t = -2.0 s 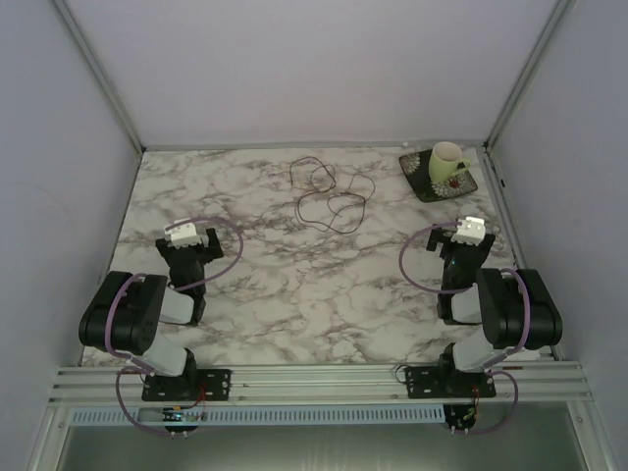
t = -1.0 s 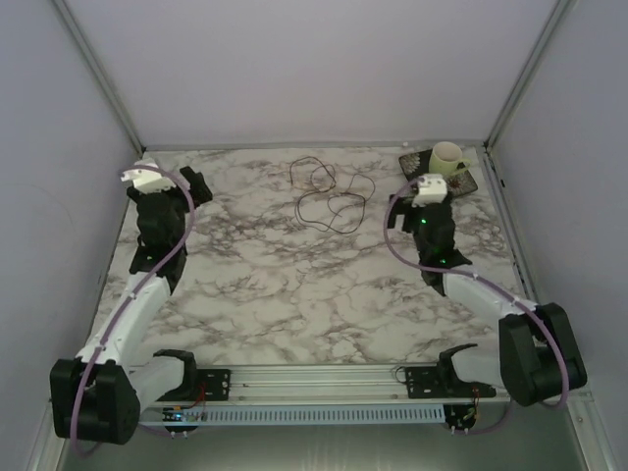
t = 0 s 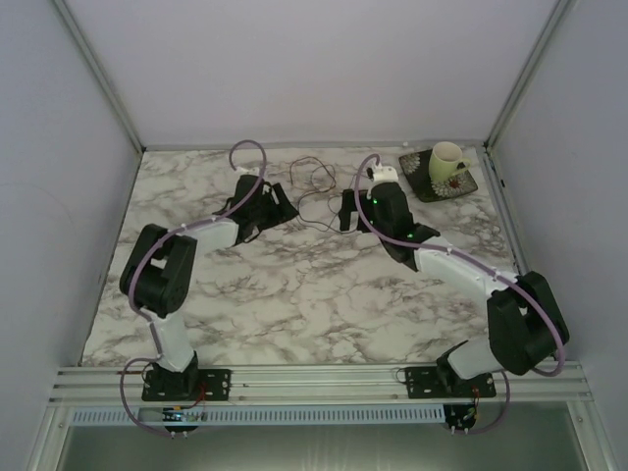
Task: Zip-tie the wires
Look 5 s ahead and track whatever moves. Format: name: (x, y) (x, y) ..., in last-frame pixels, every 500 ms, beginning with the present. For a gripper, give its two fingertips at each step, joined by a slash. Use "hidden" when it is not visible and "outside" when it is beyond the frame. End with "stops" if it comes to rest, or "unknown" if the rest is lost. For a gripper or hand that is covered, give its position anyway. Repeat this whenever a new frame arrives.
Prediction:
white wire: (304, 201) (304, 201) (300, 192) (290, 183) (286, 177) (279, 153) (272, 139) (261, 127) (265, 175) (287, 182) (289, 223)
robot's left gripper: (279, 219)/(297, 212) (292, 218)/(293, 218) (289, 180)/(289, 180) (282, 169)/(282, 169) (281, 165)/(281, 165) (272, 129)/(272, 129) (265, 110)/(266, 110) (245, 96)/(246, 96) (219, 153)/(220, 152) (260, 156)/(260, 156) (232, 202)/(232, 202)
robot's right gripper: (340, 214)/(372, 211) (345, 215)/(378, 212) (337, 215)/(370, 212) (328, 199)/(357, 194) (298, 234)/(322, 218) (285, 222)/(309, 204) (277, 214)/(294, 201) (300, 207)/(300, 207) (359, 171)/(359, 171) (416, 198)/(416, 198) (388, 246)/(389, 245)

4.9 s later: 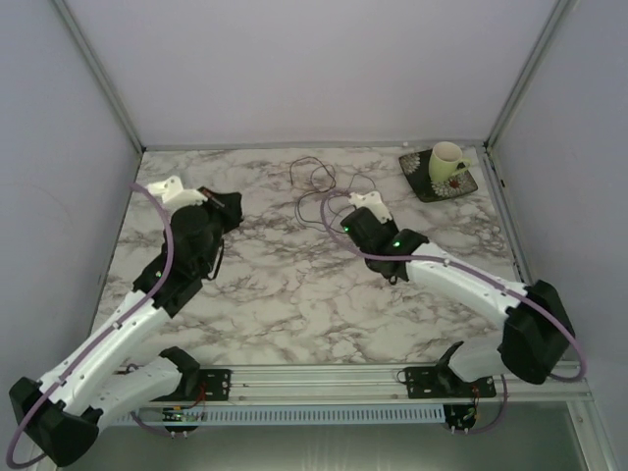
white wire: (289, 218) (289, 252) (297, 269) stops
robot's left gripper: (238, 193)/(238, 192) (218, 238)/(218, 238) (217, 264)/(218, 264) (215, 277)/(220, 273) (203, 281)/(225, 261) (206, 237)/(236, 219) (219, 228)/(252, 217) (221, 229)/(253, 219) (222, 229)/(254, 219) (222, 229)/(254, 219) (246, 202)/(279, 201)
robot's right gripper: (396, 241)/(397, 241) (352, 263)/(361, 258) (361, 271)/(376, 265) (363, 269)/(383, 262) (359, 249)/(384, 243) (354, 203)/(379, 201) (359, 188)/(381, 189) (359, 199)/(372, 200) (362, 207)/(367, 207) (366, 206)/(366, 206) (367, 167)/(368, 167)

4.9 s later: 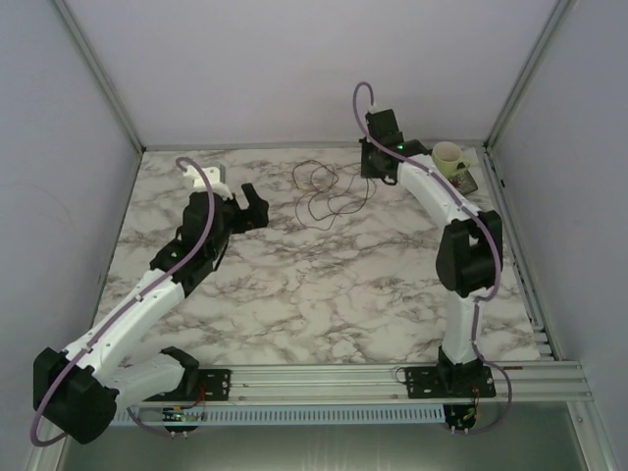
black wire: (332, 188) (339, 190) (344, 190) (343, 191) (343, 188) (346, 160) (347, 137) (336, 125) (316, 115) (304, 111) (300, 109)
yellow wire: (324, 184) (325, 187) (327, 190) (327, 190) (327, 190) (326, 188) (324, 185) (320, 181) (314, 181) stops
purple wire: (341, 200) (340, 201) (339, 202) (339, 203) (338, 202) (339, 199) (338, 195) (329, 189) (320, 187) stops
dark red wire: (322, 180) (324, 182) (326, 185) (326, 186) (326, 186) (324, 182) (322, 178) (317, 175) (307, 176) (300, 177) (301, 177)
robot's left gripper: (233, 208)/(267, 203) (279, 173)/(310, 175) (320, 162)/(336, 165) (330, 172)/(338, 174) (331, 175)/(335, 176) (334, 165)/(334, 165) (323, 62)/(323, 62) (319, 68)/(319, 68) (277, 39)/(277, 39) (269, 38)/(270, 38) (268, 39)/(268, 39)
robot's right gripper: (366, 175)/(366, 175) (368, 175)/(368, 175) (369, 176)/(370, 176) (365, 177)/(366, 177) (361, 174)/(361, 174) (361, 175)/(364, 174) (344, 173)/(372, 164) (325, 169)/(351, 161) (323, 166)/(336, 163) (314, 183)/(333, 173) (302, 158)/(311, 153)

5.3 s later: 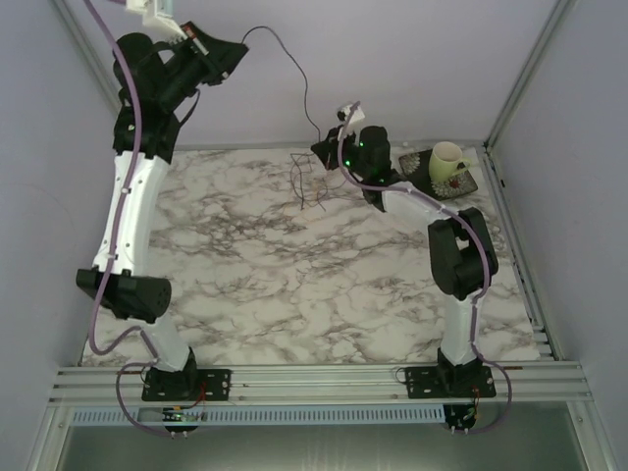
black wire: (295, 106) (299, 103) (307, 127) (308, 139) (307, 136) (310, 165) (310, 206) (321, 233) (317, 245) (304, 257) (294, 257)
yellow wire: (315, 178) (344, 172) (351, 181) (357, 184) stops
purple wire: (319, 184) (353, 182) (356, 187) (358, 190) stops
dark red wire: (304, 174) (336, 163) (344, 173) (349, 180) stops
robot's left gripper: (244, 46)/(244, 45) (220, 124)/(220, 124) (203, 150)/(204, 150) (201, 161)/(201, 160) (208, 165)/(209, 165) (207, 173)/(208, 173) (217, 213)/(218, 213) (218, 236)/(218, 235) (213, 238)/(213, 237) (188, 252)/(188, 252) (166, 262)/(167, 262)
robot's right gripper: (312, 147)/(313, 147) (345, 82)/(346, 81) (359, 68)/(360, 68) (368, 88)/(369, 88) (356, 47)/(357, 47) (388, 116)/(389, 116) (377, 183)/(378, 182) (384, 227)/(384, 226) (381, 243)/(383, 242) (352, 264)/(354, 263) (332, 264)/(335, 261)

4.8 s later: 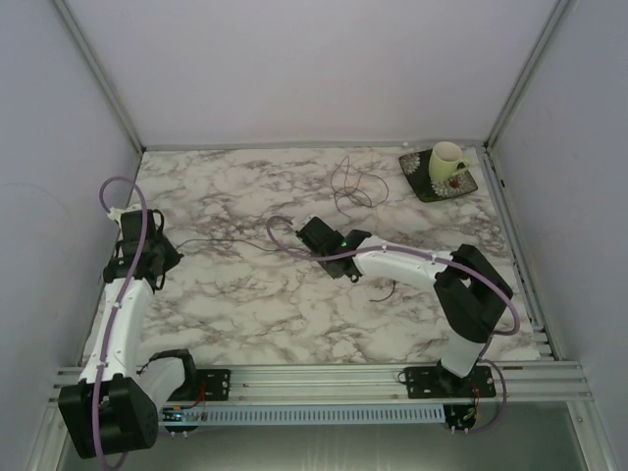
yellow wire: (358, 183) (358, 183) (358, 183) (358, 183) (358, 183) (358, 183) (358, 183) (360, 177) (363, 145) (361, 120) (359, 107)
robot's left gripper: (173, 258)/(173, 257) (166, 272)/(166, 271) (170, 278)/(171, 277) (171, 287)/(181, 277) (160, 250)/(183, 231) (194, 207)/(217, 197) (203, 208)/(225, 199) (205, 200)/(226, 192) (226, 157)/(250, 157) (256, 149)/(277, 151) (314, 157)/(336, 163)
robot's right gripper: (339, 266)/(341, 264) (328, 270)/(331, 266) (321, 270)/(334, 257) (327, 250)/(347, 236) (345, 215)/(369, 208) (359, 192)/(382, 191) (372, 187)/(393, 185) (378, 179)/(378, 179) (375, 111)/(375, 111) (377, 74)/(378, 74) (371, 69)/(372, 68)

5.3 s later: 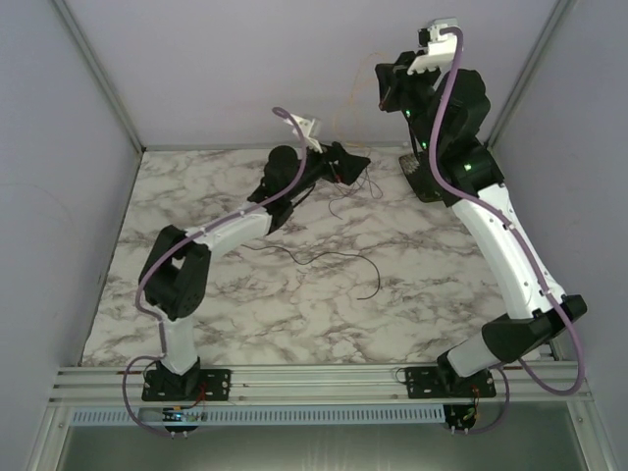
yellow wire: (360, 107) (390, 105) (420, 103) (455, 111) (478, 117) (423, 111) (375, 99) (361, 107) (348, 109) (347, 110) (343, 113)
dark red wire: (358, 180) (351, 178) (343, 177) (334, 179) (333, 187) stops
robot's left gripper: (344, 150)/(367, 158) (363, 148)/(375, 152) (352, 150)/(361, 151) (329, 150)/(341, 150) (311, 160)/(330, 159) (309, 121)/(335, 127) (291, 177)/(314, 191) (316, 180)/(335, 199) (336, 184)/(356, 200) (337, 182)/(358, 196) (348, 185)/(364, 201)
robot's right gripper: (376, 66)/(377, 66) (400, 67)/(401, 67) (459, 65)/(460, 65) (515, 89)/(516, 89) (522, 90)/(522, 90) (453, 79)/(453, 79) (408, 62)/(408, 62) (393, 68)/(393, 68) (381, 68)/(382, 68) (379, 70)/(380, 69) (372, 74)/(373, 74)

